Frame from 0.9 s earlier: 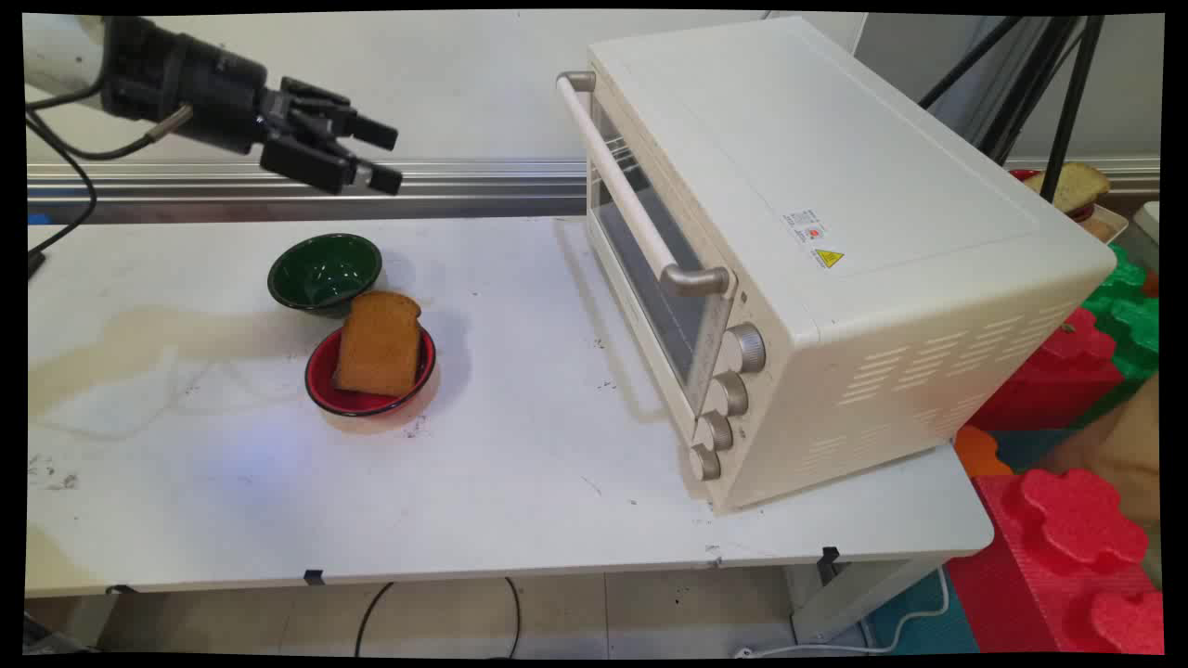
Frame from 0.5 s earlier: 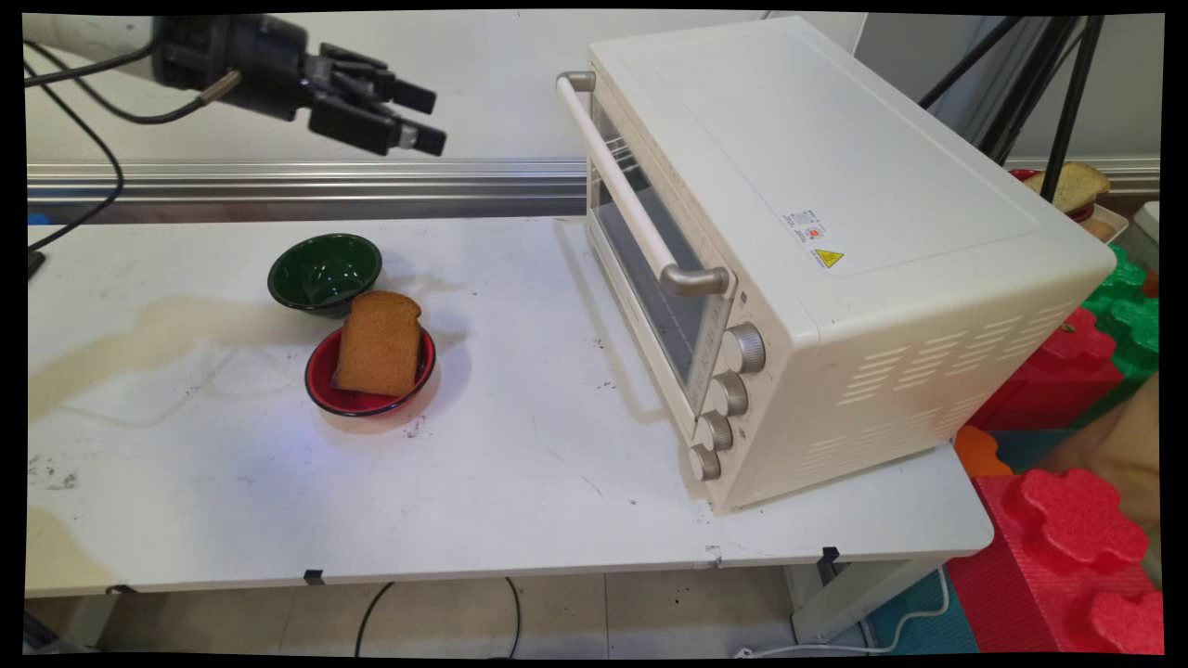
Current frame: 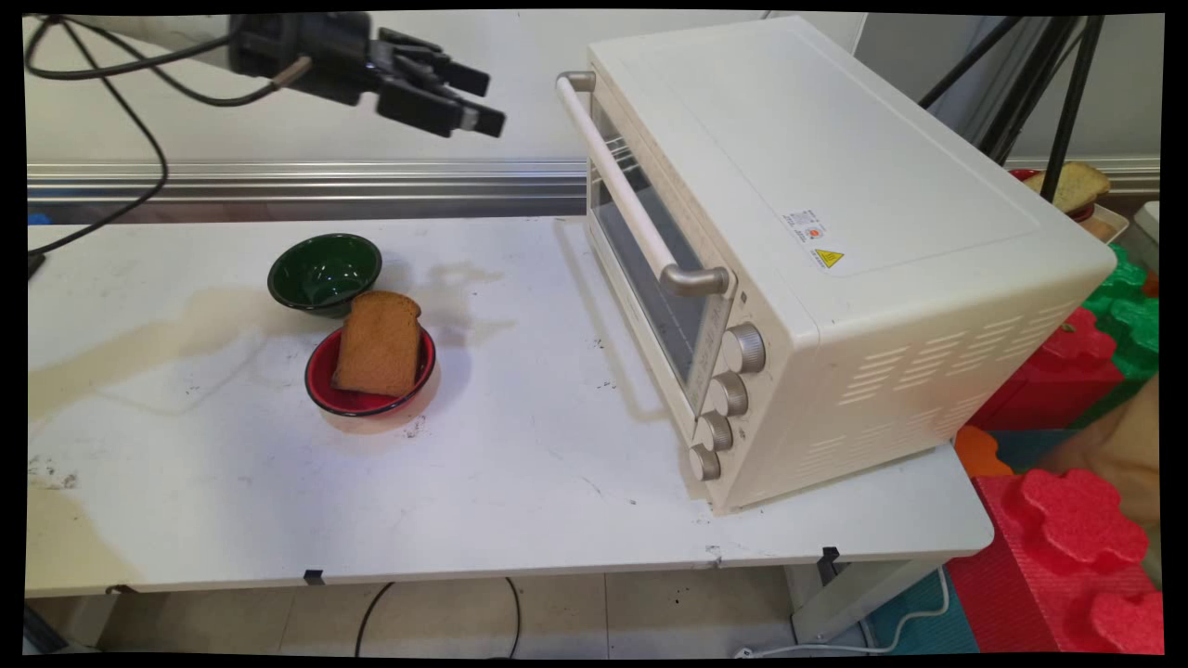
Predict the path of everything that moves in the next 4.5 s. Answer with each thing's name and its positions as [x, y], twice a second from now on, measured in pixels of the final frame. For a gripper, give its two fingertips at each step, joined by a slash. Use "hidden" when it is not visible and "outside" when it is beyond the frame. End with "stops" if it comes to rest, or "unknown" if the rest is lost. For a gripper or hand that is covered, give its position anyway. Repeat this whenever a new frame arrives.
glass toaster oven door with handle: [646, 241] [646, 241] [646, 241] [646, 241] [646, 241] [644, 242] [634, 247] [615, 256] [592, 269] [567, 286]
black robot gripper: [503, 124]/[488, 83] [569, 121]/[551, 82] [609, 127]/[589, 91] [621, 128]/[601, 112] [633, 146]/[613, 134] [634, 159]/[615, 149] [619, 171]/[601, 162] [587, 192]/[570, 183] [546, 217]/[529, 210] [506, 255]/[489, 247]

